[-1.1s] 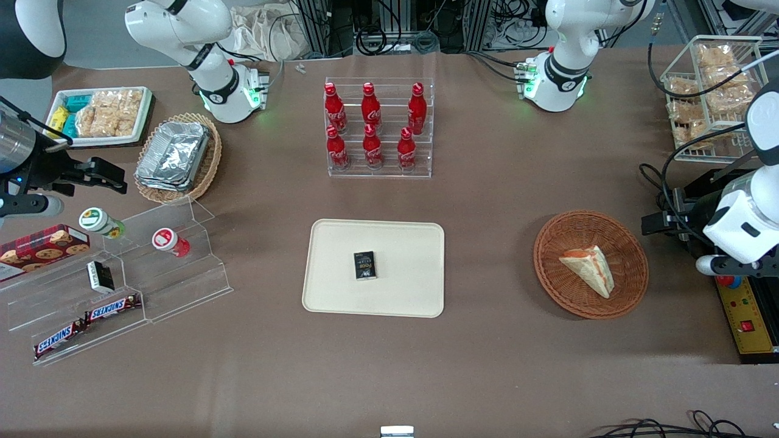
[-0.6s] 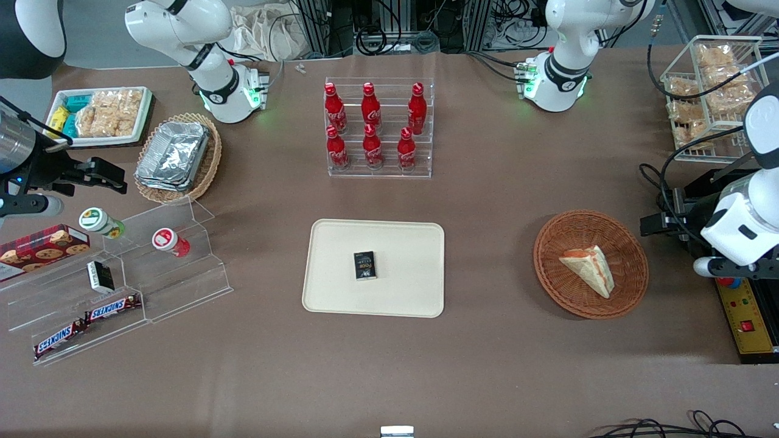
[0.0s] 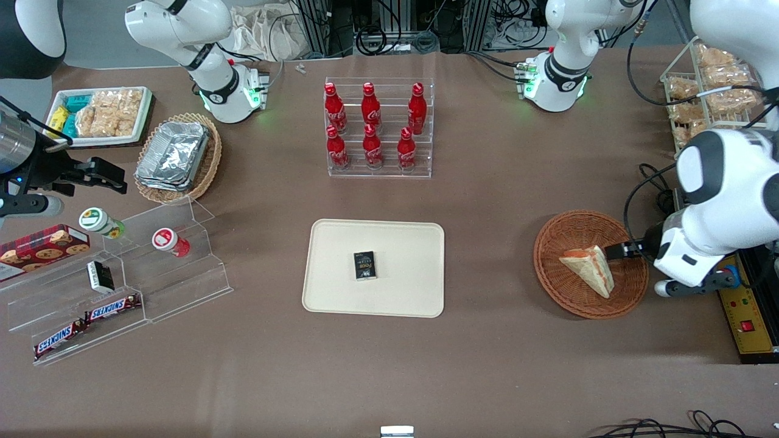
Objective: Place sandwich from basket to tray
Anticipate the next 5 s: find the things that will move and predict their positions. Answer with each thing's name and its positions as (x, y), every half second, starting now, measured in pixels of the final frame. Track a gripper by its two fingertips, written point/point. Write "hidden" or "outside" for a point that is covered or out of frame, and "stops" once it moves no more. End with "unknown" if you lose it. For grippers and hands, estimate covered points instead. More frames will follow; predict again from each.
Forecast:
triangular wrapped sandwich: (589, 269) (589, 269) (589, 269) (589, 269) (597, 259) (621, 241) (560, 242) (492, 253) (433, 265) stops
gripper: (609, 262)/(646, 254) (596, 276)/(624, 259) (584, 282)/(610, 264) (582, 277)/(600, 265) (596, 263)/(602, 259) (630, 239)/(637, 235) (566, 238)/(574, 236) (458, 254)/(464, 254) (429, 258)/(435, 259) (422, 262)/(437, 264) (433, 263)/(468, 265)

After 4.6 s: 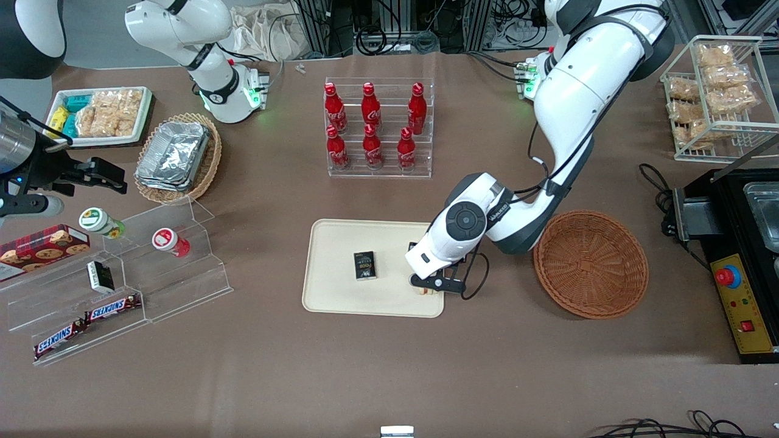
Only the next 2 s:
gripper: (420, 262)/(438, 265) (443, 262)/(480, 264) (550, 249)/(593, 244) (612, 236)/(659, 233) (647, 231)/(696, 229)

